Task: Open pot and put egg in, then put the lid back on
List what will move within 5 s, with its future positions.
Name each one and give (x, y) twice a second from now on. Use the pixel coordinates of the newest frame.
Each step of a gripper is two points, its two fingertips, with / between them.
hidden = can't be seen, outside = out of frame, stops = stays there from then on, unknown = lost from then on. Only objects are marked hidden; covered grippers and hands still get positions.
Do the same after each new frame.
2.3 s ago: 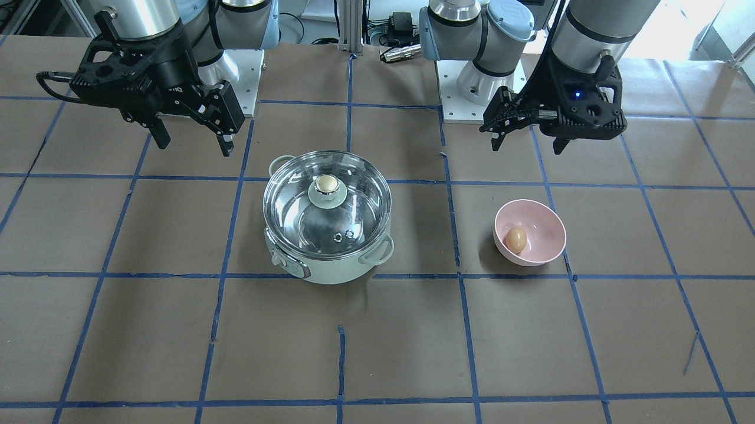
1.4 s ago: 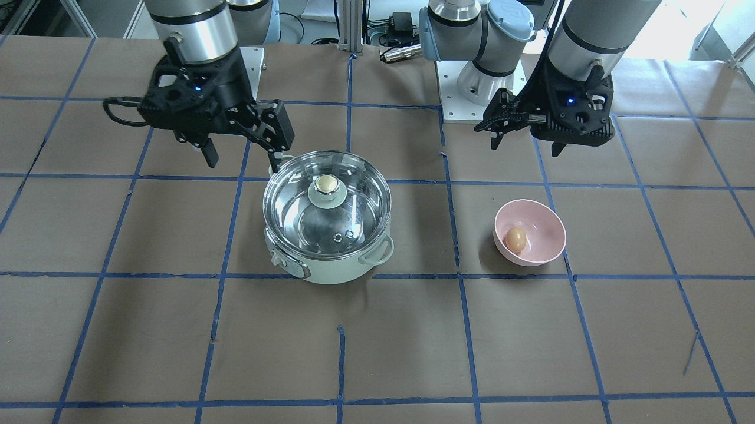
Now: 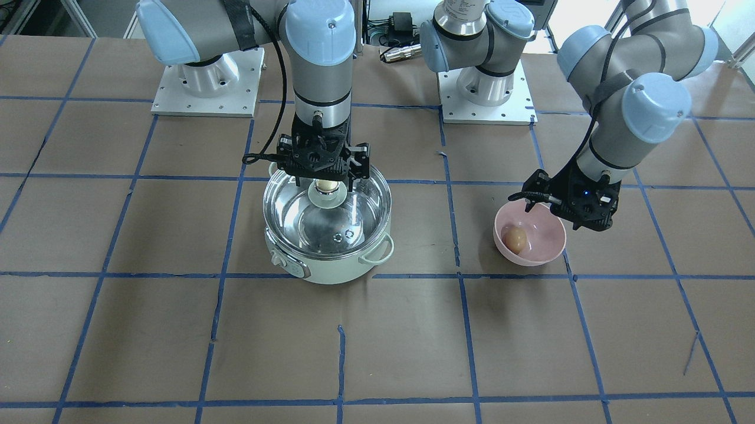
glass pot lid with knob: (327, 203) (327, 203) (327, 203) (326, 206) (260, 204) (195, 203) (184, 202) (172, 201) (166, 196) (164, 190) (163, 187)
robot's left gripper: (573, 225)/(529, 209) (566, 235)/(525, 217) (569, 236)/(526, 223) (557, 232)/(517, 223) (553, 231)/(514, 225) (549, 231)/(510, 227) (550, 238)/(512, 235) (548, 239)/(511, 236) (546, 240)/(509, 237) (544, 241)/(508, 238) (541, 243)/(509, 240)
robot's right gripper: (347, 189)/(300, 183) (350, 190)/(305, 185) (345, 191)/(312, 187) (339, 191)/(313, 189) (295, 187)/(266, 183) (209, 183)/(176, 179) (185, 183)/(152, 178) (180, 183)/(147, 177) (178, 175)/(146, 170) (176, 168)/(143, 163) (173, 168)/(140, 163)

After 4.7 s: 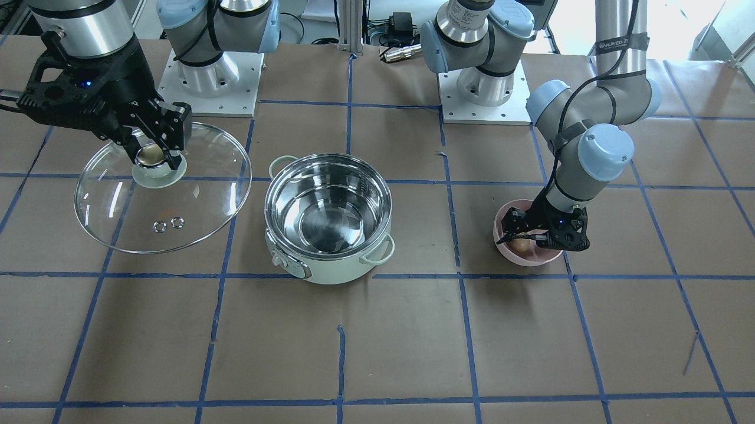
glass pot lid with knob: (163, 187) (162, 187) (162, 187) (162, 187) (161, 187) (161, 187) (153, 188) (137, 189) stops
brown egg: (520, 243) (524, 244) (528, 245) (523, 244) (490, 233) (457, 223) (413, 216) (359, 214) (342, 223) (333, 234) (325, 242)
robot's left gripper: (542, 242)/(509, 239) (535, 244)/(513, 242) (535, 244)/(515, 243) (541, 249)/(522, 247) (544, 245)/(522, 243) (492, 229)/(468, 227) (412, 214)/(389, 215) (364, 215)/(341, 217) (345, 219)/(323, 220) (340, 235)/(318, 236) (338, 243)/(315, 244)
robot's right gripper: (175, 168)/(142, 163) (173, 168)/(140, 163) (173, 167)/(139, 162) (173, 167)/(139, 162) (172, 166)/(138, 161) (172, 166)/(139, 161) (165, 167)/(131, 163) (145, 169)/(111, 164) stops

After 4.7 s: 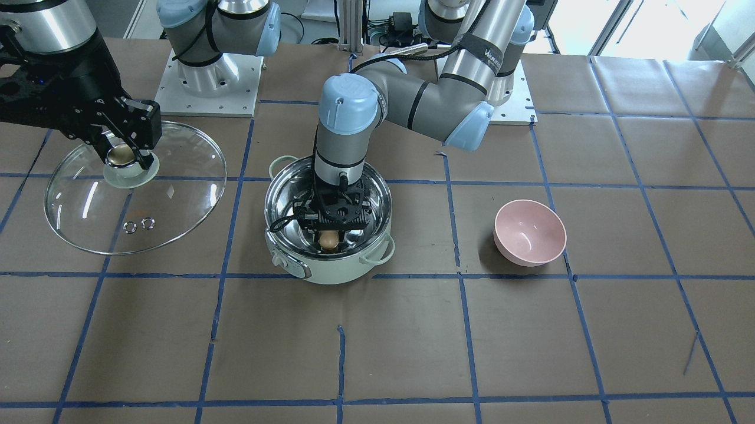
glass pot lid with knob: (136, 188) (137, 188) (148, 185) (193, 179) (285, 186) (333, 196) (332, 196) stops
brown egg: (329, 238) (322, 244) stops
robot's left gripper: (338, 239)/(316, 240) (342, 243)/(310, 244) (376, 230)/(331, 233) (426, 188)/(379, 189) (492, 146)/(441, 140) (556, 136)/(500, 127) (558, 140)/(504, 134) stops
robot's right gripper: (146, 168)/(112, 163) (148, 167)/(114, 162) (150, 165)/(116, 160) (197, 155)/(164, 151) (302, 169)/(271, 166) (343, 180)/(315, 178) (342, 180)/(316, 179) (340, 180)/(315, 179) (341, 184)/(315, 182) stops

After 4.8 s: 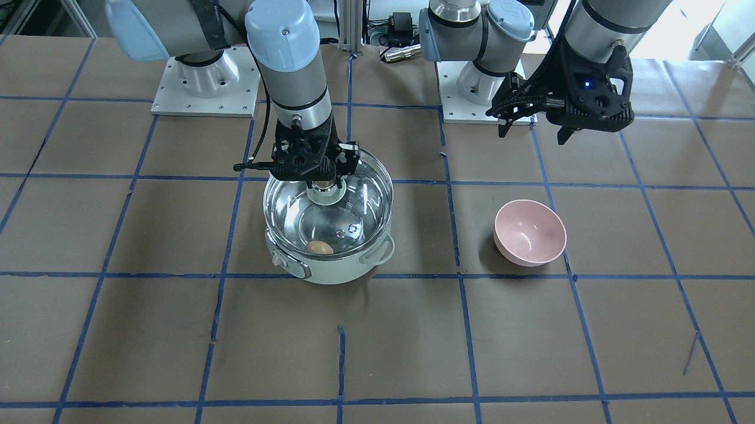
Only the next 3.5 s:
robot's right gripper: (337, 185)/(312, 185) (337, 185)/(312, 185) (337, 185)/(312, 185) (339, 184)/(311, 184) (332, 190)/(300, 189) (254, 193)/(205, 188) (185, 182)/(125, 173) (180, 179)/(120, 169)

